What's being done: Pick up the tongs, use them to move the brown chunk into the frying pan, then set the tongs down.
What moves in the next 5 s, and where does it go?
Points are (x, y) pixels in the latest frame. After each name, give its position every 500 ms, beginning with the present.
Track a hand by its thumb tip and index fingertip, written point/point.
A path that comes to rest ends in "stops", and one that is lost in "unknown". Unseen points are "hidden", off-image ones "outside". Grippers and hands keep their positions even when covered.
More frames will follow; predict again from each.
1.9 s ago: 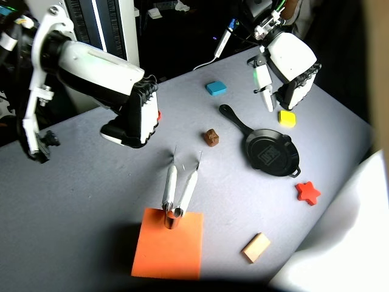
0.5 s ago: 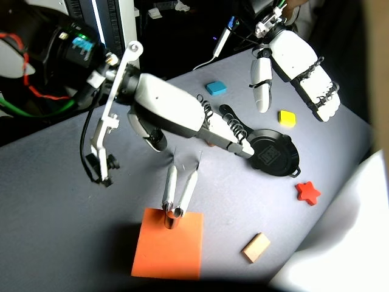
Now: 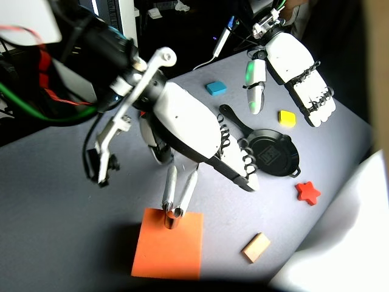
metal tongs with white handles: (180, 189) (180, 189) (180, 189) (180, 189) (180, 189) (180, 189) (180, 189) (180, 189) (185, 178) (187, 151) (180, 127)
left robot hand: (165, 161)/(252, 167) (163, 167)/(243, 175) (159, 178)/(235, 187) (156, 190)/(229, 199) (156, 195)/(226, 204) (157, 195)/(227, 203) (159, 194)/(218, 205) (160, 194)/(204, 201) (166, 191)/(200, 196) (170, 172)/(198, 178) (162, 139)/(192, 153)

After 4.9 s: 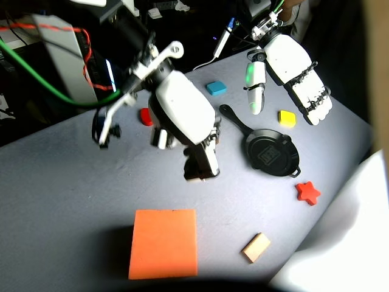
metal tongs with white handles: (182, 128) (175, 122) (179, 123) (184, 124) (188, 125) (190, 128) (192, 129) (194, 130) (192, 130) stops
left robot hand: (163, 141)/(194, 155) (157, 131)/(184, 148) (163, 132)/(188, 148) (169, 133)/(193, 148) (174, 134)/(197, 148) (175, 137)/(198, 151) (178, 138)/(201, 152) (179, 138)/(203, 152) (177, 139)/(202, 153) stops

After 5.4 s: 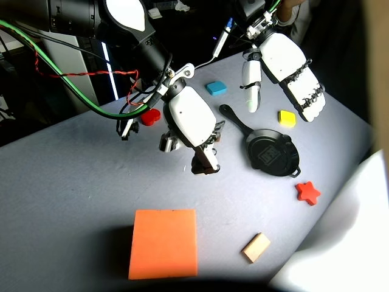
metal tongs with white handles: (190, 133) (190, 133) (193, 133) (193, 133) (195, 132) (196, 134) (198, 136) (199, 138) stops
left robot hand: (175, 141)/(199, 153) (176, 140)/(198, 151) (177, 139)/(196, 151) (178, 139)/(197, 151) (179, 139)/(200, 151) (180, 141)/(200, 152) (182, 141)/(204, 154) (183, 144)/(205, 156) (184, 147)/(206, 158) stops

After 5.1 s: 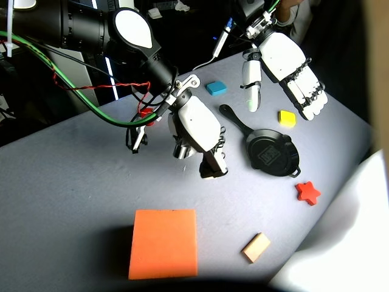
metal tongs with white handles: (199, 139) (200, 140) (201, 140) (197, 137) (196, 133) (199, 130) (216, 133) (241, 146) (250, 150) (247, 146) (245, 141)
brown chunk: hidden hidden hidden (220, 136) (220, 135) (224, 134) hidden hidden hidden hidden (269, 153)
left robot hand: (183, 147)/(206, 158) (183, 146)/(202, 157) (184, 146)/(197, 156) (185, 144)/(191, 151) (185, 141)/(187, 143) (185, 137)/(186, 139) (201, 140)/(202, 143) (226, 153)/(229, 157) (235, 156)/(241, 163) (232, 151)/(243, 162) (229, 146)/(244, 160)
right robot hand: (252, 111)/(308, 119) (252, 111)/(308, 119) (252, 111)/(309, 119) (253, 110)/(309, 118) (252, 110)/(308, 118) (255, 110)/(308, 118) (270, 108)/(322, 114) (289, 105)/(340, 108) (294, 103)/(344, 106) stops

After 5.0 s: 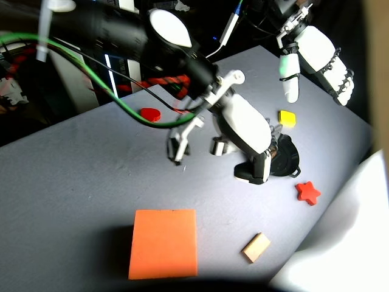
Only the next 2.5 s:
metal tongs with white handles: (245, 141) (220, 146) (195, 151) (180, 160) (174, 165) (171, 162)
left robot hand: (229, 146)/(244, 160) (202, 152)/(220, 166) (175, 158)/(196, 171) (158, 162)/(191, 174) (143, 165)/(193, 178) (129, 168)/(185, 184)
right robot hand: (292, 102)/(342, 105) (268, 106)/(319, 114) (245, 110)/(297, 124) (231, 111)/(284, 128) (227, 108)/(280, 127) (224, 106)/(278, 126)

